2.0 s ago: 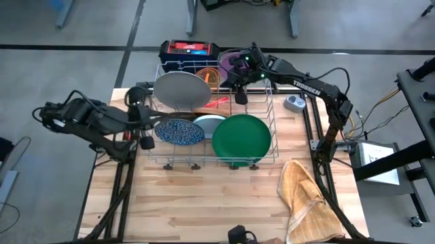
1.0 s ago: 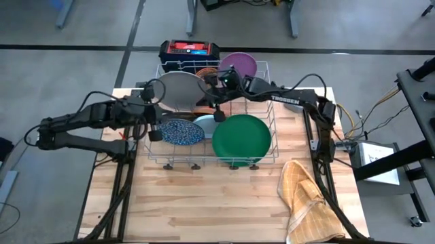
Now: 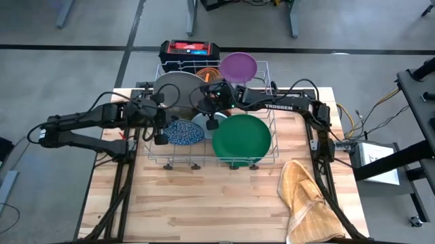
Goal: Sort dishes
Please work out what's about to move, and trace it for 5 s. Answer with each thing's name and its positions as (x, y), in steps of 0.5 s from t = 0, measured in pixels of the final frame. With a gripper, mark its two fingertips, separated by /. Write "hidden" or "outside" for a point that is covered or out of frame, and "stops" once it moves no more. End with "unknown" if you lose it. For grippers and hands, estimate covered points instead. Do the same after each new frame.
robot's left gripper: (179, 118)/(179, 118) (176, 115)/(176, 115) (175, 114)/(175, 114) (179, 111)/(179, 111) (183, 132)/(183, 132) (167, 139)/(167, 139) (158, 142)/(158, 142) (156, 118)/(156, 118) (153, 112)/(153, 112) (138, 95)/(138, 95) (129, 89)/(129, 89)
robot's right gripper: (192, 110)/(192, 110) (192, 102)/(192, 102) (210, 82)/(210, 82) (233, 85)/(233, 85) (235, 112)/(235, 112) (254, 124)/(254, 124) (265, 129)/(265, 129) (273, 135)/(273, 135) (277, 148)/(277, 148) stops

